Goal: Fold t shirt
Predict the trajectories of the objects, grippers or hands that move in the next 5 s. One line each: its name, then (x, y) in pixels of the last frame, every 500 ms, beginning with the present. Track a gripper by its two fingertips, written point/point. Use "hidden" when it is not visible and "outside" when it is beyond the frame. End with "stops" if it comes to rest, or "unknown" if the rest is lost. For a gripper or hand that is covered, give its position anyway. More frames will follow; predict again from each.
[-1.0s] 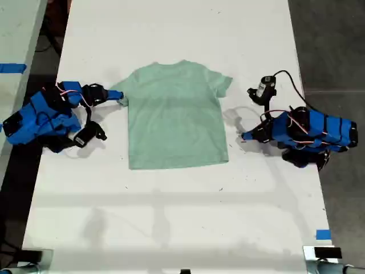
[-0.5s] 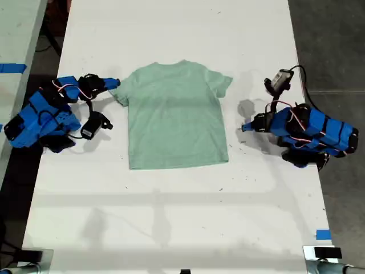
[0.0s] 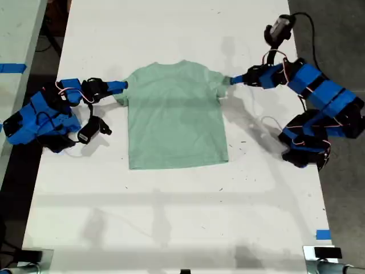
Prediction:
robot's left gripper: (125, 91)/(127, 89) (125, 92)/(127, 90) (125, 92)/(127, 91) (125, 92)/(127, 91) (125, 92)/(127, 91) (125, 93)/(127, 92) (126, 113)/(128, 112) (127, 119)/(129, 119) stops
robot's right gripper: (245, 80)/(237, 79) (235, 80)/(226, 79) (227, 72)/(226, 72) (192, 94)/(191, 94) (183, 101)/(175, 105) (230, 124)/(230, 125) (237, 125)/(236, 125) stops

